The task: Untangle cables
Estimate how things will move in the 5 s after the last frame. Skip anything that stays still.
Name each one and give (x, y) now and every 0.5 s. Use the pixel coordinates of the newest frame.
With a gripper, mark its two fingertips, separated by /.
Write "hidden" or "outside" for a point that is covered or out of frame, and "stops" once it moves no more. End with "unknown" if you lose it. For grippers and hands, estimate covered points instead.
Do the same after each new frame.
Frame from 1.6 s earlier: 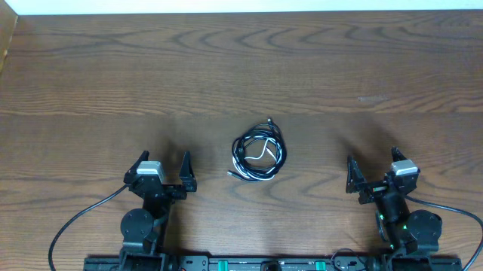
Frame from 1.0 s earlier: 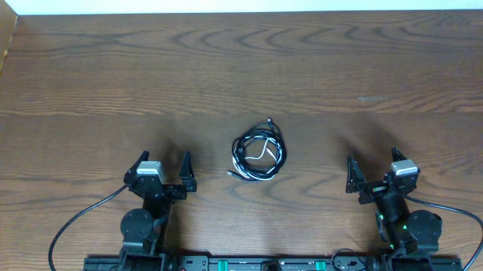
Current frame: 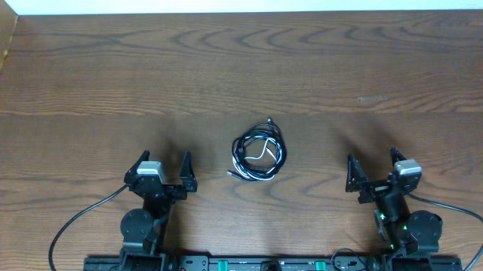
white cable: (257, 157) (257, 157) (257, 157) (257, 157) (257, 157) (257, 157) (260, 160) (259, 163) (268, 128) (285, 135) (289, 157)
short black cable: (260, 151) (260, 151) (260, 151) (260, 151) (260, 151) (260, 151) (262, 154) (258, 158) (264, 129) (279, 136) (288, 154)
long black cable: (260, 152) (260, 152) (260, 152) (260, 152) (260, 152) (260, 152) (261, 156) (257, 161) (263, 131) (276, 140) (288, 160)
robot's left gripper: (145, 157)/(184, 158) (173, 153)/(206, 160) (193, 150)/(223, 153) (208, 166)/(240, 169) (212, 151)/(245, 145) (207, 159)/(241, 158) (207, 159)/(241, 159) (211, 163)/(234, 163) (244, 163)/(256, 164) (241, 164)/(262, 165) (240, 163)/(263, 165)
robot's right gripper: (352, 154)/(391, 149) (341, 163)/(369, 163) (343, 172)/(379, 173) (328, 195)/(363, 186) (305, 180)/(343, 175) (277, 161)/(304, 176) (276, 168)/(281, 170) (276, 159)/(276, 159) (279, 110)/(279, 110) (303, 96)/(303, 96) (327, 150)/(375, 156)

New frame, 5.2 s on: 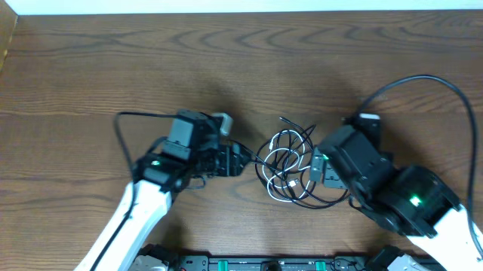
white cable: (287, 167) (286, 169) (285, 172) (292, 158) (341, 120) (370, 102) (397, 108) (399, 102) (395, 82) hidden hidden
short black cable: (288, 160) (288, 165) (288, 168) (293, 161) (296, 146) (296, 139) stops
long black cable: (291, 170) (282, 183) (279, 188) (288, 185) (298, 179) (307, 182) (312, 186) (314, 189) stops
robot's left gripper: (227, 156)/(249, 157) (163, 158)/(192, 155) (163, 160)/(192, 158) (163, 160)/(192, 158) (167, 159)/(196, 157) (230, 158)/(252, 168) (263, 173)/(279, 192) (263, 173)/(279, 192) (258, 175)/(275, 193) (256, 177)/(273, 195) (252, 185)/(269, 202)
robot's right gripper: (316, 152)/(362, 157) (295, 151)/(321, 164) (283, 159)/(297, 169) (295, 157)/(295, 157) (367, 40)/(367, 40) (378, 26)/(378, 26) outside outside outside outside outside

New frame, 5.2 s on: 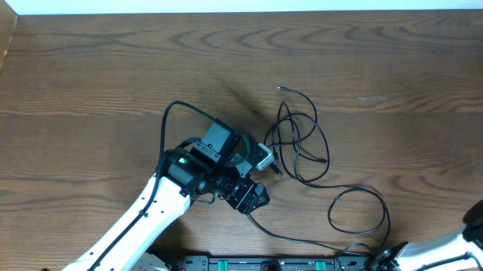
short black cable: (297, 139) (297, 139) (297, 139) (297, 139) (297, 139) (298, 135) (296, 109) (288, 83) (281, 56) (296, 40) (405, 182)
long black cable: (314, 191) (314, 191) (314, 191) (313, 191) (312, 191) (312, 189) (309, 174) (295, 156) (281, 137) (290, 114) (337, 163)
robot's left gripper: (252, 185)/(269, 202) (250, 187)/(268, 204) (249, 189)/(267, 206) (216, 159)/(241, 168) (189, 152)/(216, 153) (189, 152)/(216, 153) (190, 152)/(217, 154) (192, 152)/(218, 154) (214, 147)/(239, 150) stops
robot's right gripper: outside outside (469, 104)/(473, 142) (321, 117)/(349, 113) (283, 120)/(307, 107) (295, 131)/(295, 131) (284, 70)/(284, 70) (314, 47)/(314, 47) (313, 58)/(313, 58) outside outside

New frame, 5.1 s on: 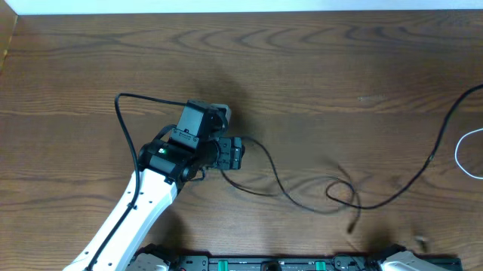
short black cable: (430, 218) (430, 109) (390, 109) (317, 110) (219, 118) (211, 137) stops
long black cable: (347, 177) (343, 164) (323, 163) (305, 165) (292, 172) stops
robot's left gripper: (213, 146)/(242, 150) (267, 171)/(282, 195) (267, 173)/(278, 190) (238, 166)/(254, 188) (235, 166)/(252, 186) (215, 153)/(235, 166) (201, 155)/(223, 160) (200, 156)/(222, 161) (200, 155)/(222, 162) (160, 148)/(185, 146) (144, 151)/(168, 144)
robot's right gripper: outside outside (372, 17)/(372, 17) (245, 5)/(245, 5) (248, 57)/(284, 51) (287, 66)/(331, 61) (284, 82)/(327, 82) (304, 163)/(347, 151) (294, 219)/(313, 186) (288, 211)/(302, 176) (306, 198)/(323, 169)

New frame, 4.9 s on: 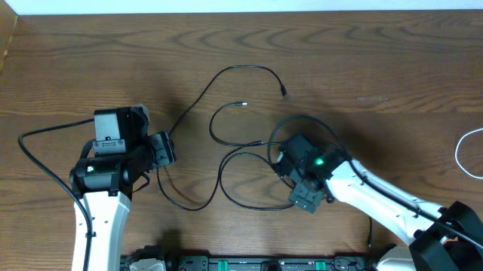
short black cable: (211, 137) (211, 137) (211, 137) (211, 137) (211, 137) (212, 135) (212, 129) (212, 124) (214, 125) stops
long black cable: (291, 172) (291, 172) (290, 170) (289, 168) (289, 166) (290, 161) (269, 145) (259, 132) (299, 134) (340, 135) (340, 135)
robot's right gripper: (302, 198)/(318, 167) (300, 201)/(315, 174) (297, 204)/(311, 180) (296, 198)/(308, 180) (299, 193)/(304, 186) (300, 190)/(300, 190) (286, 157)/(286, 157) (277, 85)/(277, 85) outside outside (370, 118)/(427, 101)

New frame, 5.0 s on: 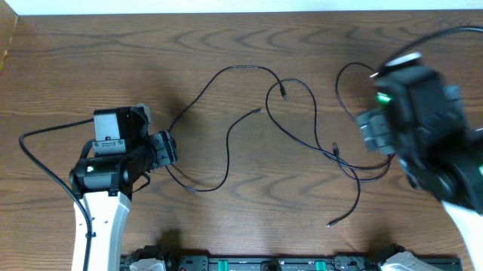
white cable: hidden (469, 154) (469, 154) (469, 154) (469, 154) (469, 154) (472, 154) (477, 148) stops
short black cable: (217, 126) (217, 126) (217, 126) (217, 126) (217, 126) (219, 126) (229, 127) stops
long black cable: (340, 135) (340, 135) (340, 135) (340, 135) (344, 137) (355, 140) (383, 154) (374, 109) (399, 122) (404, 129) (404, 132)
robot's right gripper: (370, 118)/(427, 101) (331, 175)/(364, 149) (340, 190)/(371, 171) (343, 179)/(376, 168) (336, 166)/(369, 167) (343, 159)/(367, 181) (368, 169)/(368, 169) (395, 95)/(395, 95) outside outside (458, 117)/(476, 152)

